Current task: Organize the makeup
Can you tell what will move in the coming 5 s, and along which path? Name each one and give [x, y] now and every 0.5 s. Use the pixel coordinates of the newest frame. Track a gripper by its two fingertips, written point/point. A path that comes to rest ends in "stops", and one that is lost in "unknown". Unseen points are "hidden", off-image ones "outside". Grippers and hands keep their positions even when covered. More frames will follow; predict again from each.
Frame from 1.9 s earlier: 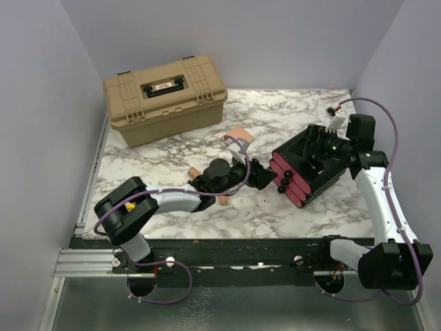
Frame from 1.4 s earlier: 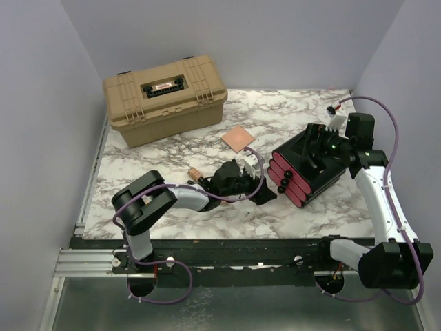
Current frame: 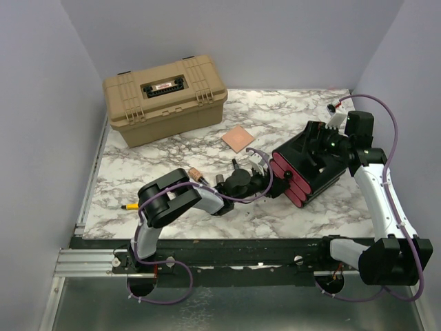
pink drawer with black knob: [290, 181] [290, 181] [290, 181] [289, 181] [288, 181] [287, 181] [286, 180] [284, 179] stops
robot's left gripper: [282, 180]/[290, 184] [281, 181]/[289, 185] [283, 180]/[290, 183] [282, 181]/[286, 183] [277, 185]/[280, 187] [276, 185]/[280, 188] [274, 184]/[278, 187] [271, 184]/[274, 187] [267, 185]/[271, 188] [264, 184]/[270, 188] [262, 182]/[269, 187]
robot's right gripper: [291, 145]/[309, 146] [291, 145]/[309, 146] [291, 145]/[309, 146] [292, 144]/[310, 146] [295, 147]/[314, 148] [282, 155]/[305, 150] [286, 157]/[312, 150] [288, 153]/[314, 148] [286, 154]/[312, 148] [284, 154]/[309, 148] [282, 154]/[307, 147]

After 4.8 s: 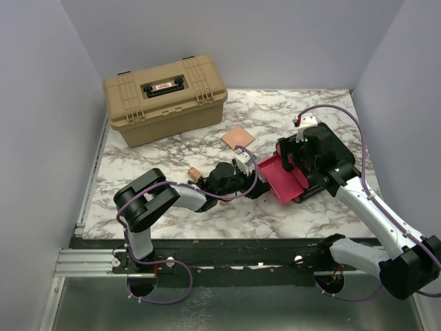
peach square makeup palette: [238, 139] [238, 139] [238, 139] [238, 139] [238, 139] [238, 139] [238, 139] [237, 139] [231, 142] [225, 145] [222, 151]
robot's left gripper: [263, 182]/[269, 187] [262, 179]/[270, 186] [249, 172]/[259, 179] [213, 162]/[231, 163] [210, 150]/[226, 146] [219, 148]/[234, 144] [222, 149]/[235, 144] [222, 149]/[235, 145] [219, 154]/[230, 150] [216, 155]/[223, 153] [217, 158]/[223, 156]
robot's right gripper: [283, 154]/[307, 148] [281, 154]/[306, 148] [280, 154]/[305, 148] [278, 149]/[303, 144] [256, 122]/[277, 117] [237, 125]/[255, 121] [233, 135]/[249, 132] [231, 139]/[246, 133] [228, 144]/[239, 140] [225, 147]/[235, 145] [223, 150]/[233, 149]

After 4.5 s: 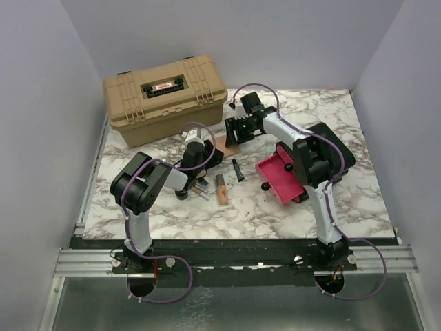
peach square makeup palette: [225, 146] [222, 151] [218, 157] [221, 165] [223, 172] [223, 172] [222, 172] [221, 171] [222, 169] stops
robot's left gripper: [216, 155]/[223, 153] [217, 158]/[223, 156] [214, 166]/[220, 164] [206, 171]/[212, 169] [198, 174]/[207, 173] [199, 167]/[212, 166] [201, 161]/[215, 159] [206, 166]/[219, 164] [208, 169]/[217, 168] stops
robot's right gripper: [225, 147]/[235, 144] [223, 150]/[233, 149] [214, 156]/[223, 154] [200, 172]/[209, 169] [201, 169]/[211, 165] [214, 151]/[228, 147] [219, 166]/[233, 164] [224, 173]/[239, 172] [225, 171]/[239, 171] [227, 165]/[235, 165] [228, 161]/[232, 161]

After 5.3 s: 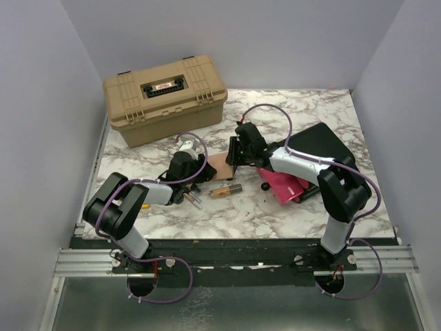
peach square makeup palette: [220, 166] [220, 167] [219, 169] [218, 172] [221, 167] [226, 154] [228, 153] [231, 155] [238, 152] [237, 152] [231, 155]
robot's left gripper: [210, 171]/[217, 170] [209, 171]/[216, 170] [207, 172]/[214, 171] [209, 168]/[215, 168] [200, 159]/[214, 158] [200, 159]/[213, 162] [213, 157]/[218, 164] [214, 157]/[219, 165] [215, 156]/[221, 164] stops
robot's right gripper: [225, 161]/[231, 161] [222, 160]/[229, 160] [221, 158]/[224, 158] [219, 162]/[221, 161] [220, 155]/[222, 154] [234, 136]/[236, 136] [237, 141]/[238, 141] [239, 141]/[240, 140] [247, 140]/[249, 140] [244, 141]/[245, 141] [241, 141]/[242, 141]

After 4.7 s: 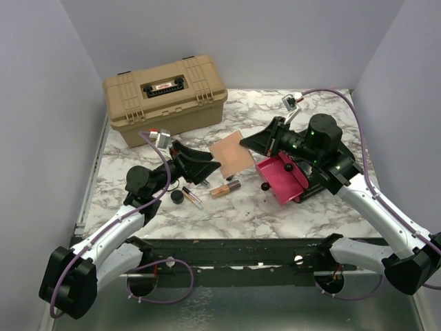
peach square makeup palette: [232, 154] [231, 156] [230, 157] [229, 157] [229, 156] [230, 155] [242, 160] [262, 168] [270, 168] stops
robot's left gripper: [215, 154]/[220, 162] [217, 156]/[219, 161] [216, 159]/[217, 163] [216, 159]/[216, 161] [217, 158]/[217, 158] [217, 156]/[217, 156] [229, 160]/[229, 160] [250, 167]/[250, 167] [261, 167]/[261, 167] [260, 171]/[260, 171] [261, 171]/[261, 171]
robot's right gripper: [241, 141]/[242, 141] [240, 142]/[241, 142] [239, 142]/[240, 141] [237, 142]/[238, 141] [238, 146]/[242, 145] [240, 144]/[249, 143] [267, 125]/[289, 127] [309, 115]/[334, 122] [321, 125]/[344, 135] [325, 125]/[347, 135] [325, 127]/[347, 137]

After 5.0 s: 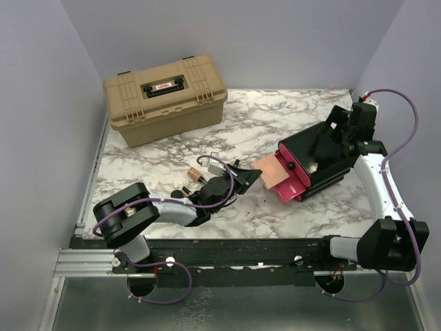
peach square makeup palette: [270, 171] [276, 168] [280, 171] [284, 174] [285, 176] [285, 176] [287, 179] stops
robot's left gripper: [260, 171]/[261, 171] [267, 168]/[267, 168] [269, 170]/[269, 170] [279, 172]/[282, 170] [278, 175]/[284, 171] [279, 172]/[290, 170] [276, 177]/[290, 178] [278, 176]/[292, 179] [274, 175]/[288, 178] [243, 169]/[261, 170] [209, 163]/[228, 159]
robot's right gripper: [325, 127]/[347, 137] [319, 126]/[341, 135] [317, 127]/[338, 134] [315, 128]/[337, 135] [315, 128]/[337, 135] [315, 128]/[337, 135] [315, 128]/[337, 135] [315, 128]/[337, 135] [315, 128]/[337, 135] [315, 126]/[337, 133] [313, 110]/[334, 116]

